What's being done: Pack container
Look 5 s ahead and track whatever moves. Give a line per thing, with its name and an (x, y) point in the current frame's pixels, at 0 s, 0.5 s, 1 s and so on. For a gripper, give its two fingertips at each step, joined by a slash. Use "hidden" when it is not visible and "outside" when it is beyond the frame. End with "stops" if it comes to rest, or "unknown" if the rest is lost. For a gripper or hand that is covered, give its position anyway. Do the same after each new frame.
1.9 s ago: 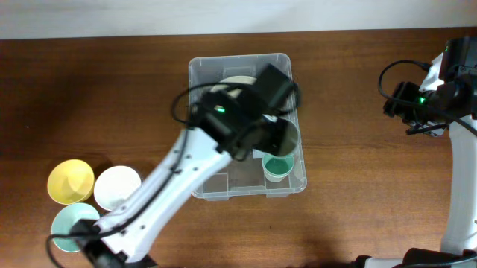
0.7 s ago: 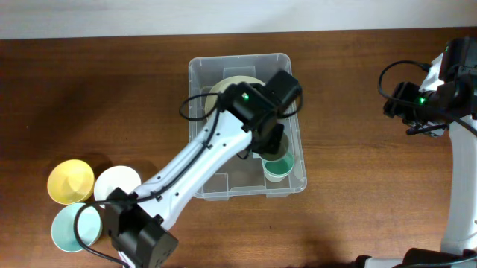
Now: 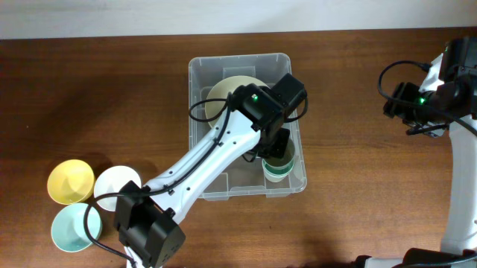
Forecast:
small white bowl: (118, 188) (118, 188) (118, 188) (117, 191) (116, 199) (121, 170) (179, 154) (219, 166) (227, 168) stops
robot's left gripper: (264, 151)/(265, 151) (233, 143)/(260, 150) (88, 136)/(119, 121) (127, 190)/(152, 177) (135, 190)/(137, 189) (138, 165)/(138, 165) (215, 155)/(215, 155) (236, 166)/(244, 168) (159, 133)/(181, 130) (69, 180)/(91, 160) (79, 187)/(101, 168)

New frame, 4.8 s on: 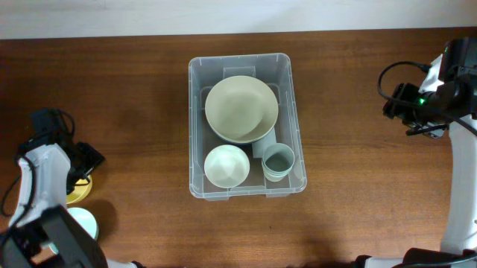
small yellow bowl: (67, 182) (71, 182) (73, 161) (175, 146) (224, 156) (228, 167) stops
small mint green bowl: (72, 232) (74, 233) hidden (74, 237) (74, 237) (74, 237) (74, 237) (74, 237) (74, 236) (81, 232) (93, 182)
robot's left gripper: (72, 186)/(94, 165) (90, 181)/(97, 175) (92, 147)/(92, 147) (200, 130)/(200, 130) (242, 155)/(243, 156) (227, 152)/(241, 157) (82, 176)/(95, 154) (74, 230)/(78, 201) (83, 231)/(88, 205) (90, 218)/(90, 218) (78, 171)/(78, 171)

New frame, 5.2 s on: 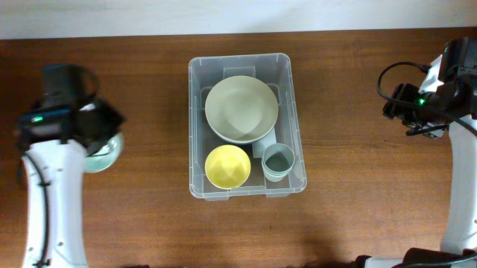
small mint green bowl: (99, 150) (178, 137) (225, 146) (227, 167) stops
robot's left gripper: (109, 129)/(109, 129) (222, 140)/(222, 140) (237, 152)/(238, 153) (226, 151)/(240, 157) (132, 94)/(163, 89) (84, 93)/(126, 77) (75, 118)/(120, 100) (104, 172)/(147, 160) stops
robot's right gripper: (386, 108)/(411, 121) (386, 108)/(411, 121) (386, 108)/(411, 121) (386, 109)/(411, 121) (368, 84)/(400, 93) (338, 69)/(379, 71) (350, 81)/(394, 87) (347, 158)/(387, 167) (346, 159)/(386, 169) (340, 169)/(378, 178) (355, 171)/(398, 175)

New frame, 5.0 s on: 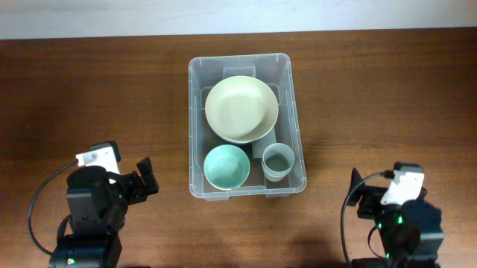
robot's left gripper: (106, 171)/(148, 160) (106, 171)/(148, 160) (106, 171)/(148, 160) (106, 171)/(148, 160) (106, 171)/(148, 160) (109, 185)/(150, 175) (106, 168)/(151, 164) (117, 166)/(160, 168) (122, 167)/(164, 170) stops
robot's right gripper: (355, 171)/(398, 175) (354, 154)/(398, 157) (346, 157)/(389, 158) (341, 162)/(382, 163) stops

